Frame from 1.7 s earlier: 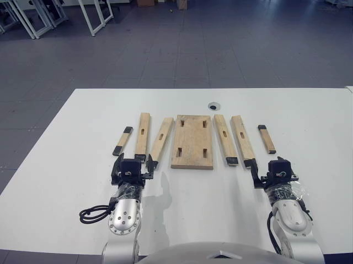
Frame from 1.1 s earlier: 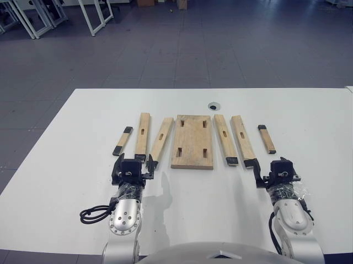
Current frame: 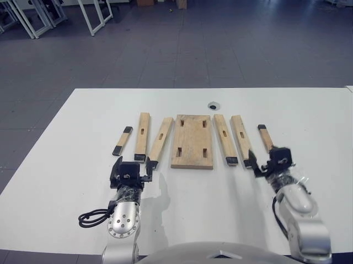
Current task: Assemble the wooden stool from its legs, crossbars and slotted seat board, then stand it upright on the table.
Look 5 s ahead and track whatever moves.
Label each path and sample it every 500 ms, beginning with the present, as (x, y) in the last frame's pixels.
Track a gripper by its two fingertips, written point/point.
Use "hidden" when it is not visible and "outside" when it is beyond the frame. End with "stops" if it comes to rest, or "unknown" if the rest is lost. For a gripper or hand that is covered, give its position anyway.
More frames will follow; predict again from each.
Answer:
short wooden crossbar with black ends: (267, 139) (265, 139) (262, 139) (251, 122) (217, 103) (185, 112) (184, 113) (183, 114) (162, 114) (134, 114) (134, 116)
left gripper: (121, 156)/(148, 157) (123, 155)/(149, 155) (124, 154)/(150, 154) (144, 137)/(158, 138) (172, 104)/(171, 113) (174, 94)/(175, 109) (176, 97)/(176, 107) (179, 99)/(177, 105) (156, 100)/(158, 104) (124, 100)/(132, 103) (124, 102)/(132, 106)
right gripper: (249, 150)/(273, 146) (254, 148)/(272, 145) (259, 147)/(271, 144) (251, 131)/(260, 128) (217, 115)/(226, 111) (188, 127)/(197, 121) (186, 132)/(197, 125) (185, 137)/(197, 129) (197, 144)/(209, 137) (214, 150)/(225, 146) (214, 150)/(225, 145)

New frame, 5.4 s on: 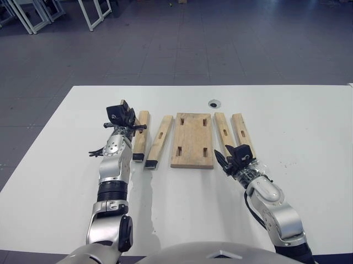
short wooden crossbar with black ends: (132, 118) (131, 124) (130, 130) (130, 133) (131, 135) (131, 135) (132, 137) (132, 138) (133, 138) (131, 137) (147, 68)
slotted wooden stool leg: (141, 136) (140, 142) (138, 148) (138, 150) (139, 152) (139, 152) (139, 154) (139, 155) (140, 156) (137, 155) (174, 88)
left gripper: (121, 104)/(130, 108) (120, 112)/(129, 115) (119, 119)/(128, 121) (116, 105)/(129, 106) (113, 85)/(130, 84) (82, 24)/(104, 21) (99, 62)/(120, 60) (104, 88)/(128, 87) (130, 168)/(153, 169) (132, 166)/(142, 166) (167, 109)/(173, 110)
right gripper: (215, 150)/(225, 145) (215, 149)/(225, 145) (215, 149)/(226, 145) (215, 149)/(226, 145) (216, 150)/(227, 146) (216, 150)/(227, 145) (216, 151)/(228, 146) (218, 153)/(229, 149) (220, 156)/(231, 152) (238, 139)/(251, 138) (211, 101)/(215, 100)

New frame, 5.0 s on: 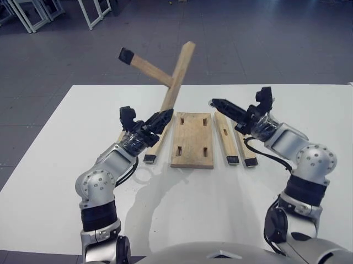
short wooden crossbar with black ends: (147, 68) (189, 65) (194, 80) (206, 91) (215, 87) (213, 92) (195, 117) (185, 112) (181, 115) (178, 118) (183, 119)
slotted wooden stool leg: (174, 88) (226, 78) (228, 97) (236, 112) (238, 103) (236, 106) (218, 126) (207, 118) (205, 118) (204, 119) (209, 120)
wooden seat board with four slots: (192, 140) (192, 140) (192, 140) (192, 140) (191, 144) (184, 156) (171, 169) (171, 168) (172, 166) (174, 165) (179, 167)
left gripper: (167, 109)/(173, 110) (200, 116)/(206, 118) (194, 131)/(201, 135) (169, 131)/(179, 138) (168, 137)/(180, 152) (165, 149)/(170, 171) (154, 158)/(154, 177) (155, 158)/(155, 177) (157, 158)/(156, 176) (159, 158)/(159, 177) (163, 160)/(163, 182)
right gripper: (211, 101)/(215, 100) (200, 88)/(202, 96) (216, 99)/(220, 103) (227, 111)/(231, 113) (227, 103)/(232, 104) (224, 108)/(229, 107) (208, 130)/(214, 125) (199, 123)/(206, 116) (196, 127)/(203, 116) (196, 130)/(201, 117) (201, 130)/(209, 117)

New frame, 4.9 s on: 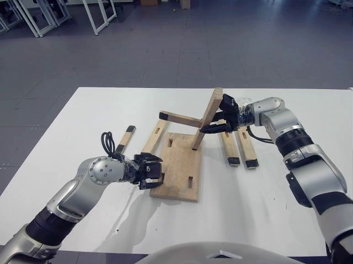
short wooden crossbar with black ends: (181, 119) (190, 118) (189, 118) (187, 117) (187, 116) (188, 116) (186, 117) stops
slotted wooden stool leg: (207, 120) (215, 119) (213, 119) (212, 116) (212, 115) (213, 115) (212, 115) stops
wooden seat board with four slots: (178, 166) (183, 169) (184, 168) (186, 168) stops
slotted wooden stool leg: (245, 142) (247, 142) (246, 142) (246, 141) (245, 140) (245, 141) (245, 140) (244, 141) (245, 140) (270, 99) (236, 57)
left gripper: (163, 160)/(163, 182) (164, 160)/(166, 183) (167, 162)/(169, 185) (170, 162)/(172, 186) (172, 163)/(174, 186) (173, 162)/(175, 185) (175, 158)/(181, 180) (177, 138)/(187, 160) (179, 136)/(190, 157) (177, 129)/(190, 146) (182, 120)/(190, 129)
right gripper: (200, 130)/(207, 117) (207, 129)/(215, 118) (206, 127)/(213, 115) (209, 71)/(215, 65) (210, 43)/(215, 41) (216, 66)/(223, 65) (252, 129)/(272, 130) (249, 167)/(271, 163) (242, 163)/(258, 159) (265, 122)/(280, 122) (244, 104)/(258, 100)

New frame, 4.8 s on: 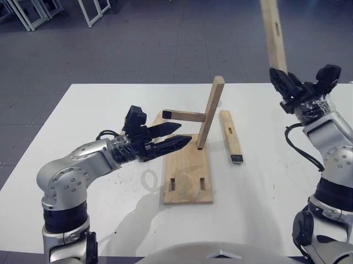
short wooden crossbar with black ends: (184, 116) (184, 117) (184, 117) (184, 117) (184, 117) (184, 118) (185, 121) (185, 126) (184, 130) (184, 128) (184, 127)
wooden seat board with four slots: (188, 169) (188, 169) (188, 169) (188, 169) (188, 169) (189, 170) (194, 173) (201, 177) (204, 180) (203, 179) (201, 177)
slotted wooden stool leg: (276, 40) (176, 82) (169, 107) (165, 123) (151, 115) (133, 105) (141, 118) (147, 130) (150, 139) (157, 135) (159, 132)
left gripper: (181, 125)/(192, 137) (184, 114)/(188, 117) (186, 124)/(184, 128) (186, 130)/(182, 134) (171, 119)/(172, 123) (153, 110)/(159, 115) (159, 122)/(165, 131) (162, 133)/(168, 142) (163, 140)/(169, 151) (167, 138)/(173, 148) (168, 135)/(174, 145)
right gripper: (270, 69)/(288, 73) (205, 155)/(213, 140) (199, 165)/(207, 150) (196, 170)/(202, 154) (201, 173)/(207, 159) (204, 183)/(216, 170) (210, 186)/(221, 170) (221, 185)/(229, 168) (226, 184)/(234, 166) (224, 184)/(232, 166) (224, 162)/(231, 151)

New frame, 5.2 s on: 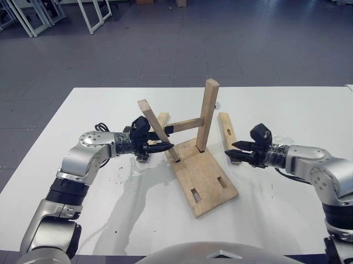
short wooden crossbar with black ends: (184, 126) (184, 126) (190, 126) (190, 125) (191, 125) (194, 124) (206, 120) (205, 118) stops
slotted wooden stool leg: (207, 116) (207, 116) (212, 116) (214, 115) (216, 114) (221, 114) (233, 113) (232, 111) (231, 112) stops
wooden seat board with four slots: (200, 176) (200, 176) (201, 175) (202, 173) (202, 172) (203, 171) (211, 168) (209, 164) (207, 165) (202, 166) (202, 166)
slotted wooden stool leg: (159, 131) (160, 131) (165, 130) (165, 127) (165, 125) (168, 123) (180, 118) (180, 115) stops
left gripper: (168, 135)/(174, 145) (168, 135)/(174, 146) (172, 133)/(179, 144) (172, 131)/(179, 142) (172, 129)/(179, 141) (174, 127)/(181, 139) (185, 122)/(191, 136) (167, 122)/(168, 144) (97, 114)/(123, 118) (106, 146)/(126, 150) (115, 147)/(127, 148)
right gripper: (224, 152)/(232, 144) (174, 84)/(185, 80) (165, 118)/(173, 114) (185, 124)/(190, 120) (204, 131)/(208, 125) (222, 149)/(227, 144) (213, 188)/(215, 180) (216, 169)/(218, 162) (233, 186)/(236, 179) (226, 184)/(228, 176) (225, 167)/(229, 160)

